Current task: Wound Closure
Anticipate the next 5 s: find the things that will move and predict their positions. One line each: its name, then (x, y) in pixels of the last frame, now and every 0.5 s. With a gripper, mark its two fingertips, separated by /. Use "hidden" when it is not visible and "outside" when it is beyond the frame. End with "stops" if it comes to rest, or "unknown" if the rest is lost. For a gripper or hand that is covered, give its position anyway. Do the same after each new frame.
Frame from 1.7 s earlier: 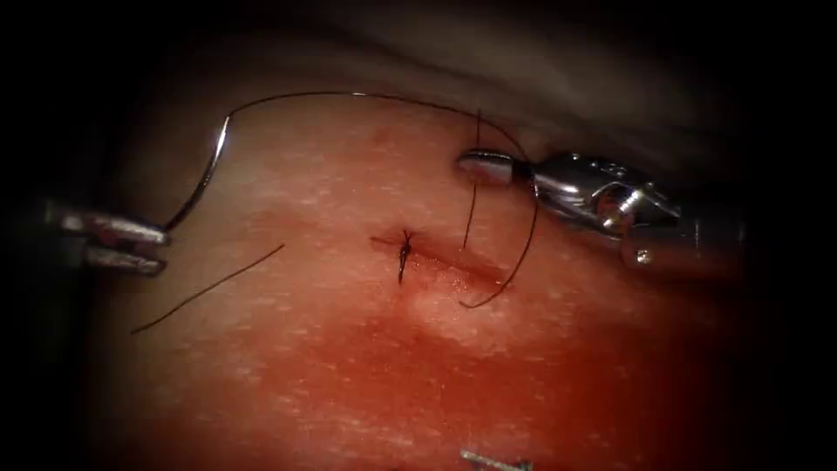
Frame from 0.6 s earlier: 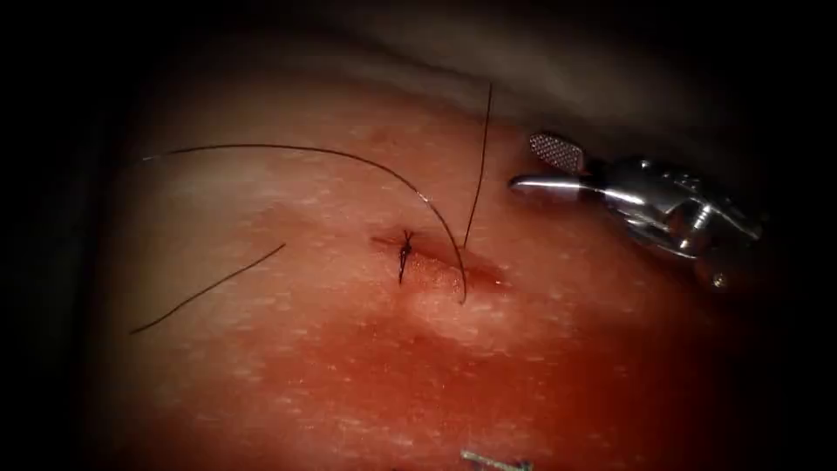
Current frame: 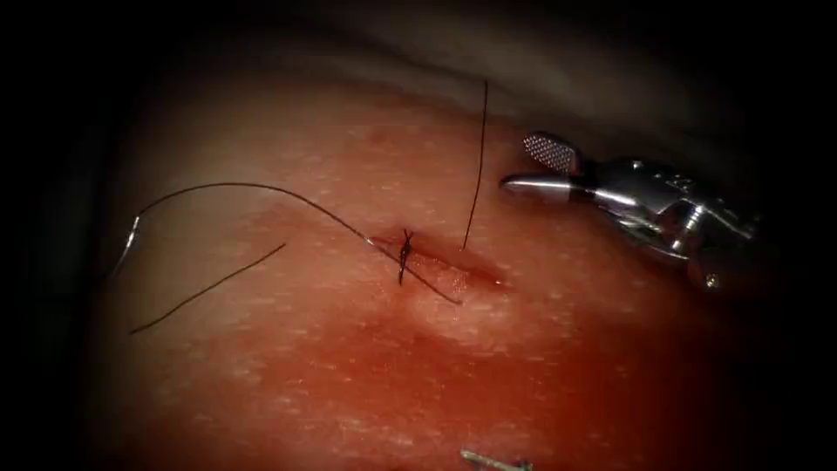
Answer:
curved suture needle: (105, 272) (105, 272) (104, 272) (105, 271) (192, 247) (260, 236) (271, 269) (272, 321) (272, 306) (275, 218) (321, 199)
long black suture thread: (353, 216) (353, 216) (353, 216) (359, 218) (410, 209) (464, 215) (482, 228) (485, 226) (477, 222) (457, 216) (448, 217)
left gripper: outside (165, 130)/(162, 194) (190, 186)/(190, 241) (179, 192)/(177, 204) (272, 154)/(271, 168) (369, 172)/(368, 184) (389, 239)/(388, 251) (403, 285)/(401, 299) (407, 260)/(404, 274) (401, 157)/(397, 172) (435, 146)/(431, 160)
right gripper: (501, 182)/(526, 139) (496, 195)/(520, 150) (492, 198)/(516, 152) (486, 201)/(509, 159) (430, 221)/(435, 213) (393, 221)/(399, 211) (417, 198)/(426, 177) (402, 214)/(424, 160) (384, 234)/(412, 161) (362, 259)/(388, 183) (341, 277)/(364, 201)

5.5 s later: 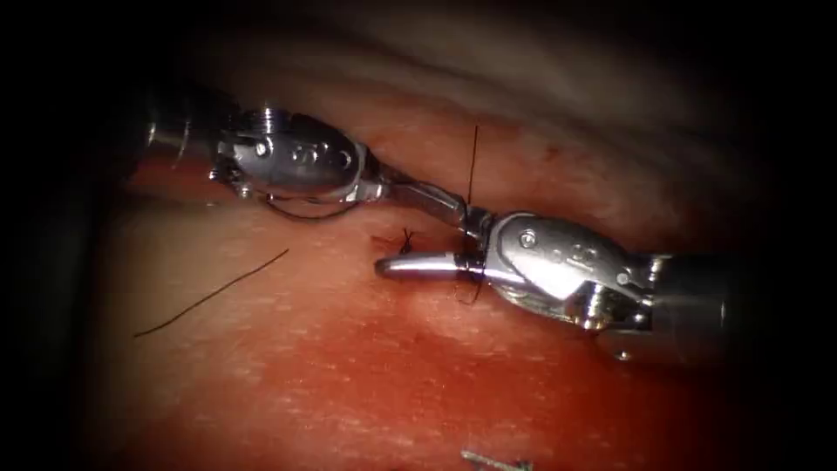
curved suture needle: (311, 207) (290, 212) (294, 229) (319, 241) (330, 246) (322, 213) (310, 158) (351, 88) (397, 30) (401, 15) (408, 17)
long black suture thread: (460, 229) (479, 243) (481, 249) (485, 241) (483, 234) (476, 227) (468, 219) (464, 196) (471, 177) (473, 179) (471, 186)
left gripper: (422, 188)/(418, 199) (415, 247)/(411, 259) (429, 262)/(425, 275) (444, 244)/(440, 256) (448, 232)/(444, 244) (438, 192)/(434, 202) (426, 130)/(420, 137) (459, 50)/(452, 57) (493, 5)/(487, 12) outside outside
right gripper: (375, 267)/(390, 190) (409, 230)/(447, 167) (428, 232)/(471, 203) (438, 212)/(477, 191) (437, 198)/(475, 180) (439, 203)/(469, 188) (450, 218)/(463, 208) (441, 250)/(449, 241) (432, 288)/(440, 279) (418, 328)/(428, 318) (403, 353)/(414, 344)

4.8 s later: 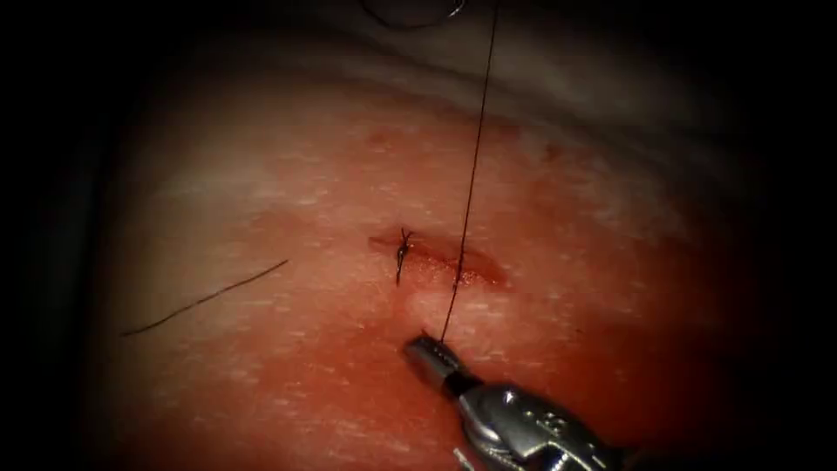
curved suture needle: (408, 14) (408, 21) (318, 26) (293, 134) (269, 243) (275, 280) (311, 264) (314, 245) (314, 248) (312, 254) (305, 268)
long black suture thread: (472, 183) (468, 190) (480, 194) (477, 219) (474, 244) (471, 252) (477, 253) (479, 255) (483, 267) stops
left gripper: outside outside outside outside (391, 224)/(387, 234) (404, 248)/(399, 258) (436, 235)/(431, 246) (435, 221)/(430, 232) (432, 232)/(427, 243) (427, 245)/(422, 256) (417, 263)/(412, 274)
right gripper: (407, 348)/(417, 339) (398, 360)/(408, 351) (381, 378)/(438, 322) (409, 300)/(443, 265) (436, 221)/(448, 208) (440, 196)/(445, 186) (435, 192)/(439, 180) (445, 229)/(442, 218) (479, 314)/(441, 281) (497, 367)/(443, 326) (481, 358)/(450, 333)

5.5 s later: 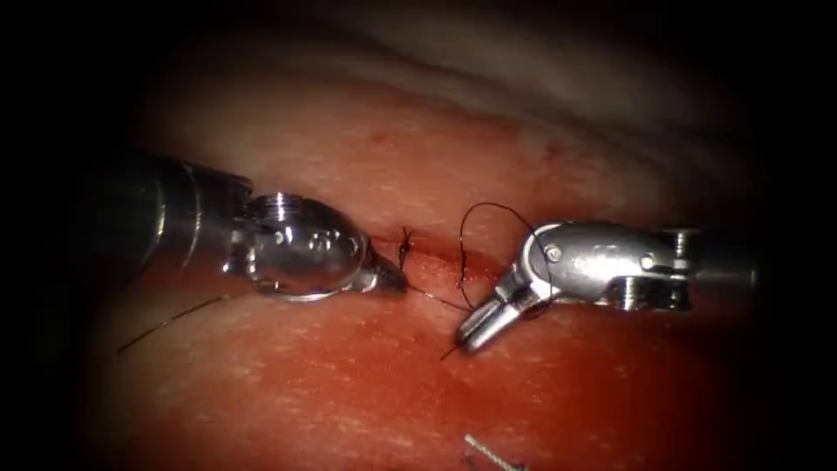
curved suture needle: (298, 281) (194, 295) (150, 343) (133, 394) (151, 436) (179, 432) (184, 368) (223, 272) (314, 173) (360, 176) (343, 198)
long black suture thread: (481, 267) (457, 277) (438, 303) (429, 317) (426, 322) (424, 311) (433, 278) (459, 244) (497, 226) (498, 233) (496, 239)
left gripper: (407, 281)/(403, 292) (345, 374)/(341, 388) outside outside outside outside outside (360, 229)/(355, 250) (439, 134)/(435, 150) (472, 153)/(467, 165) (458, 221)/(454, 233)
right gripper: (466, 349)/(458, 340) (487, 261)/(482, 251) (485, 214)/(485, 205) (478, 195)/(481, 186) (468, 189)/(471, 180) (483, 197)/(486, 180) (547, 219)/(550, 180) (578, 218)/(589, 172) (519, 200)/(534, 175) (464, 189)/(470, 181) (453, 186)/(460, 176)

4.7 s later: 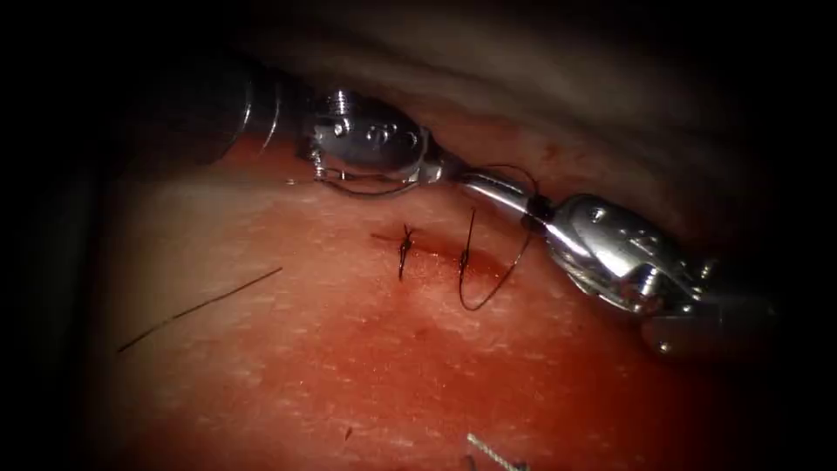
curved suture needle: (366, 184) (327, 207) (343, 239) (343, 241) (311, 228) (309, 229) (308, 231) (305, 225) (305, 195) (305, 164) (311, 123)
long black suture thread: (494, 235) (497, 242) (487, 235) (487, 233) (477, 233) (473, 230) (469, 228) (465, 231) (462, 225) (460, 220) (458, 212)
left gripper: (472, 169)/(467, 179) (449, 256)/(445, 268) (458, 249)/(454, 260) (455, 249)/(451, 259) (445, 250)/(441, 262) (437, 247)/(433, 259) (430, 245)/(426, 257) (424, 237)/(420, 250) (420, 195)/(415, 206) (415, 152)/(410, 162) (420, 103)/(413, 111)
right gripper: (459, 182)/(464, 174) (449, 188)/(456, 178) (452, 199)/(459, 194) (452, 192)/(459, 188) (455, 192)/(462, 187) (443, 184)/(450, 179) (432, 175)/(438, 171) (430, 190)/(437, 186) (437, 209)/(444, 204) (444, 229)/(451, 222) (447, 246)/(454, 238)

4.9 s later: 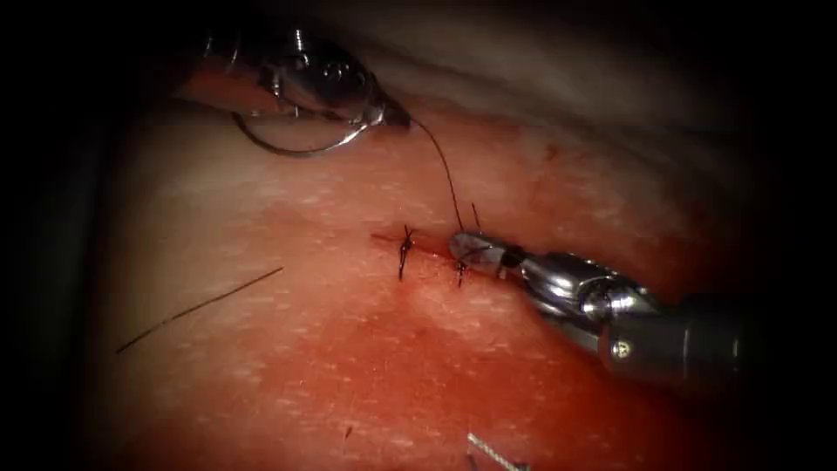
curved suture needle: (305, 140) (334, 51) (344, 17) (337, 10) hidden hidden (307, 7) hidden (289, 9) (295, 12) (301, 16)
long black suture thread: (458, 216) (455, 187) (452, 172) (455, 183) (469, 193) (481, 196) stops
left gripper: (412, 118)/(405, 127) (428, 27)/(422, 35) outside outside outside outside outside outside outside outside outside
right gripper: (450, 245)/(456, 237) (427, 291)/(434, 282) (411, 302)/(417, 293) (404, 353)/(423, 308) (442, 357)/(468, 292) (498, 278)/(525, 224) (429, 239)/(457, 192) (429, 238)/(459, 192) (442, 240)/(470, 192) (415, 232)/(443, 186) (388, 224)/(417, 181)

